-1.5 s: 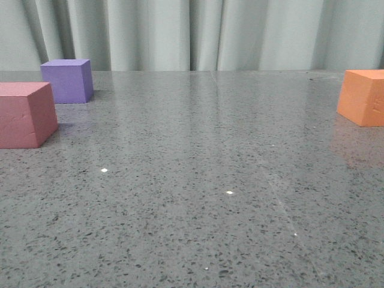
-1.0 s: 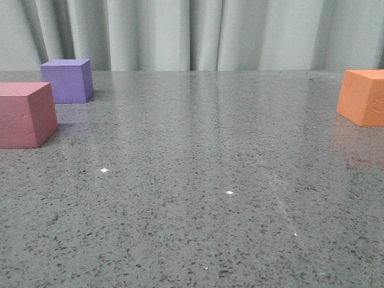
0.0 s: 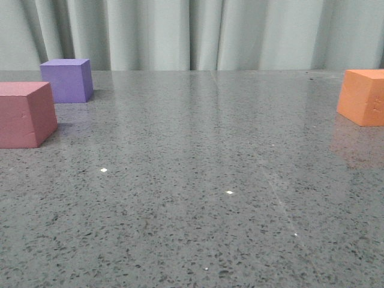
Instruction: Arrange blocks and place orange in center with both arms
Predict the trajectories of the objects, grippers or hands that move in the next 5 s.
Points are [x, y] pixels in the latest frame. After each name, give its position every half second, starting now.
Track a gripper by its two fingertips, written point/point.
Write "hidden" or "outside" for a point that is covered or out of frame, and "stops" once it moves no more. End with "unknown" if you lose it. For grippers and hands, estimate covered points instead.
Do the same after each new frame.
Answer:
orange block: [372, 97] [372, 97] [372, 97] [372, 97] [372, 97] [372, 97] [372, 97] [373, 95] [316, 66] [246, 55] [210, 77]
robot's right gripper: outside outside outside outside outside [378, 16]/outside [356, 77]/outside [357, 91]/outside [305, 35]/[337, 41] [203, 54]/[234, 63] [180, 76]/[213, 85]

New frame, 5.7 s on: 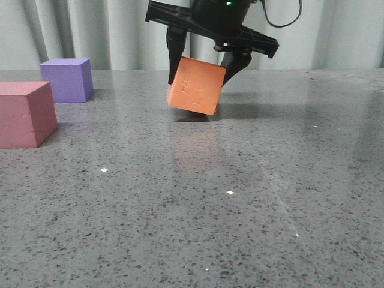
orange block: [196, 85] [196, 85] [194, 94] stops
robot's left gripper: outside outside outside outside outside outside outside outside outside outside [178, 24]/[226, 20]
robot's right gripper: [180, 76]/[213, 85] [179, 76]/[212, 85] [173, 74]/[218, 86] outside/[220, 12] outside outside outside outside outside stops

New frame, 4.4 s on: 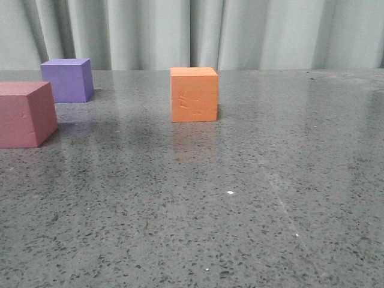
orange block: [194, 94] [194, 94] [194, 94] [194, 94] [192, 94] [170, 42] [118, 3] [60, 10] [38, 49] [42, 53] [41, 59]
robot's left gripper: outside [173, 12]/[222, 7] [174, 57]/[219, 55] [175, 86]/[219, 86] [181, 87]/[211, 86] [161, 23]/[191, 24] outside outside [32, 46]/[63, 45] [30, 46]/[60, 45] [34, 51]/[63, 50]

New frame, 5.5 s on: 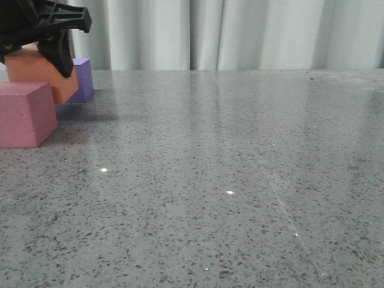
orange block: [42, 76] [39, 74] [44, 89] [46, 94] stops
robot's left gripper: [34, 67]/[63, 66] [31, 67]/[60, 65] [38, 87]/[66, 86] [34, 90]/[75, 87] [23, 65]/[69, 62] outside outside outside outside outside outside

